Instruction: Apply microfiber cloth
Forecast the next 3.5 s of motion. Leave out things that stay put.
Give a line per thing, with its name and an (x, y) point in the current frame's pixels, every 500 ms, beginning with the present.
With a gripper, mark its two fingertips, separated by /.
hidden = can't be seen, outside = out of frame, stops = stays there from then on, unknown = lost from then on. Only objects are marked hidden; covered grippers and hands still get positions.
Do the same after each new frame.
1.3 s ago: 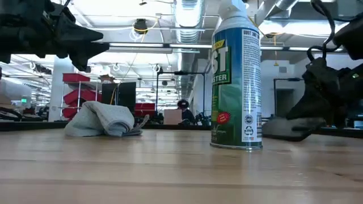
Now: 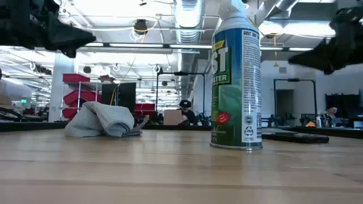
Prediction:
left gripper: (92, 35)/(96, 39) (97, 47)/(99, 51) (97, 49)/(100, 53) stops
right gripper: (288, 60)/(289, 62) (291, 53)/(291, 55) (292, 52)/(292, 54) (295, 45)/(296, 48) (291, 49)/(291, 51) (280, 56)/(280, 58) stops

